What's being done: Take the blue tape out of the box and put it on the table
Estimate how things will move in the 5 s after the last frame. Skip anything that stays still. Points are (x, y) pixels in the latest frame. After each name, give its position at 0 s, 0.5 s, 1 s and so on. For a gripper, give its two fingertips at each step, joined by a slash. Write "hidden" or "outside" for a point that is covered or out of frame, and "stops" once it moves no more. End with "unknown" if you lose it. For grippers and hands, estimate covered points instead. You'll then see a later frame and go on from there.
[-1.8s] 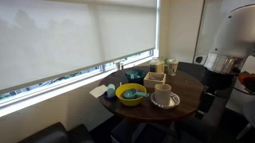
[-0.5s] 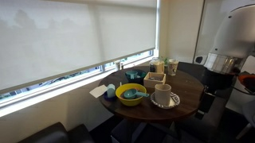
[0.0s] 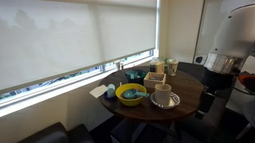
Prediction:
gripper: (201, 107)/(198, 118) (199, 95)/(192, 101) (189, 58)/(180, 60) (167, 54)/(162, 58) (166, 53)/(162, 57) (168, 55)/(162, 59) (167, 71)/(159, 75) (163, 73)/(154, 76) (163, 74)/(155, 76) (162, 77)/(153, 80) (159, 78)/(150, 81)

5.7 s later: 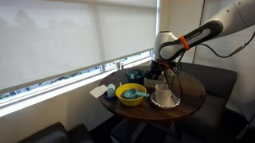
gripper: (155, 80)/(149, 82) (154, 81)/(150, 82) (152, 81)/(151, 81) (151, 71)/(151, 72) (160, 71)/(156, 72) (163, 70)/(156, 71) (163, 70)/(156, 72) (162, 73)/(155, 75) (158, 76)/(150, 78) stops

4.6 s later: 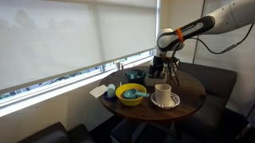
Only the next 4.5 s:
blue tape roll: (154, 79) (154, 79) (154, 79) (154, 79) (154, 79) (154, 79) (154, 79) hidden (151, 71) (167, 65)
square wooden box: (156, 79) (156, 79) (156, 79) (156, 79) (156, 79) (155, 79) (154, 80) (151, 83) stops
gripper: (158, 77)/(151, 79) (157, 77)/(152, 79) (157, 77)/(152, 78) (157, 77)/(152, 78) (158, 77)/(153, 78) (157, 81)/(151, 83) (155, 82)/(151, 83) (147, 85)/(146, 86) (147, 72)/(146, 72) (162, 63)/(161, 64)

